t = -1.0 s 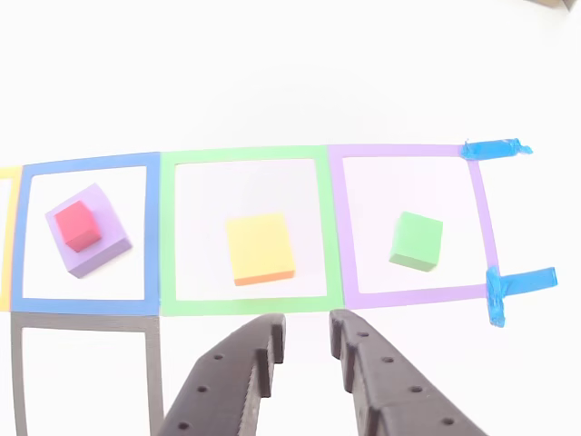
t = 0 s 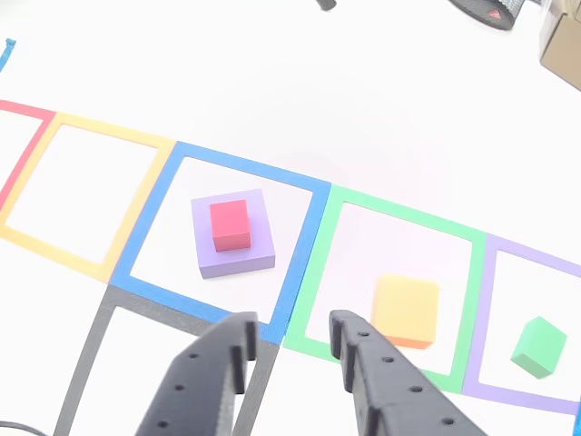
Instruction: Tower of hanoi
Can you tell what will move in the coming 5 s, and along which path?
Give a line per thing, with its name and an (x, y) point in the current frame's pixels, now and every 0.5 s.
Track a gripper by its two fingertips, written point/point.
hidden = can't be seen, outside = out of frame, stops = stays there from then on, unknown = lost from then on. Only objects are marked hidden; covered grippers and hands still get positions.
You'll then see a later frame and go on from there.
red cube: (231, 225) (242, 271) (254, 317) (263, 334) (271, 345) (279, 355) (283, 353) (287, 348) stops
robot gripper: (249, 315)/(339, 313) (168, 321)/(339, 313) (87, 327)/(339, 313) (93, 325)/(339, 313) (121, 321)/(339, 313) (149, 317)/(339, 313) (182, 315)/(339, 313) (217, 315)/(340, 313) (231, 314)/(340, 313) stops

